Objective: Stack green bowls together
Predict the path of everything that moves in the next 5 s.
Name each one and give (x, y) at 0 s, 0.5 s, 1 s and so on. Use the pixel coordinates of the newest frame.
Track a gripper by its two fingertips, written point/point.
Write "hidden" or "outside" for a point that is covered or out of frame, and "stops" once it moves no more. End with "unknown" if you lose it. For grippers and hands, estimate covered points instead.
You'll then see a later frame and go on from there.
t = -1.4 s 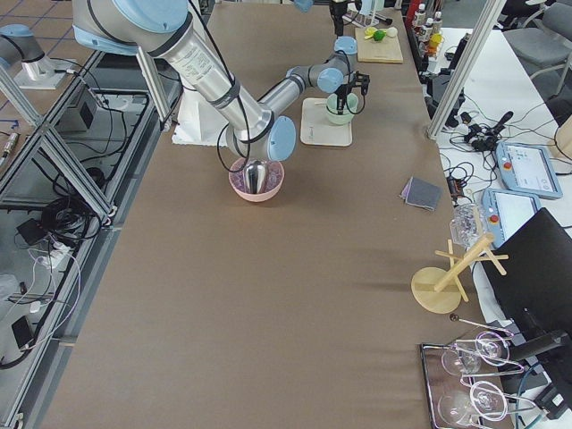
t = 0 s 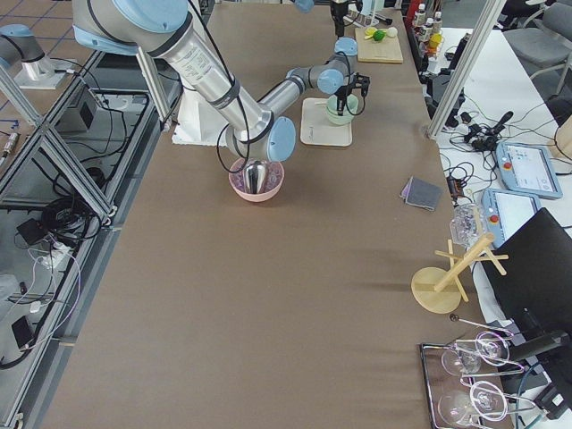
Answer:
robot's left gripper: (337, 35)/(339, 43) (337, 35)/(339, 43) (337, 35)/(339, 43) (337, 35)/(339, 43) (337, 35)/(339, 43) (337, 35)/(339, 43) (338, 34)/(340, 43) (338, 29)/(340, 37) (340, 13)/(343, 22) outside/(337, 6) outside/(335, 4)
robot's right gripper: (340, 115)/(340, 115) (340, 114)/(340, 115) (339, 115)/(339, 115) (339, 115)/(338, 116) (338, 115)/(338, 116) (338, 111)/(337, 120) (339, 107)/(337, 122) (334, 121)/(333, 136) (338, 152)/(340, 170) (340, 197)/(346, 219) (326, 244)/(333, 272)

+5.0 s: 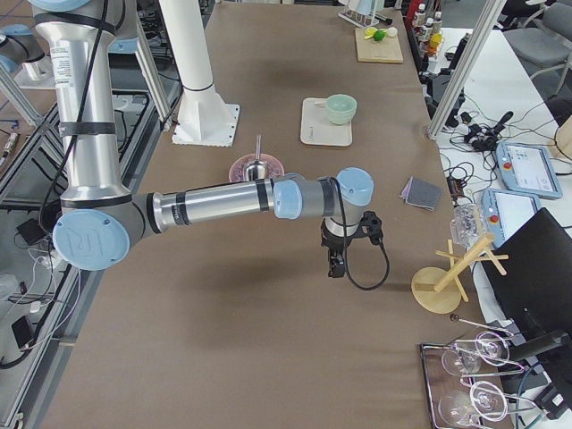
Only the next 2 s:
robot's left gripper: outside/(335, 4) outside/(326, 1) outside stops
robot's right gripper: (326, 245)/(333, 272) (318, 258)/(324, 287) (316, 260)/(319, 290) (316, 257)/(319, 287) (317, 256)/(319, 286)

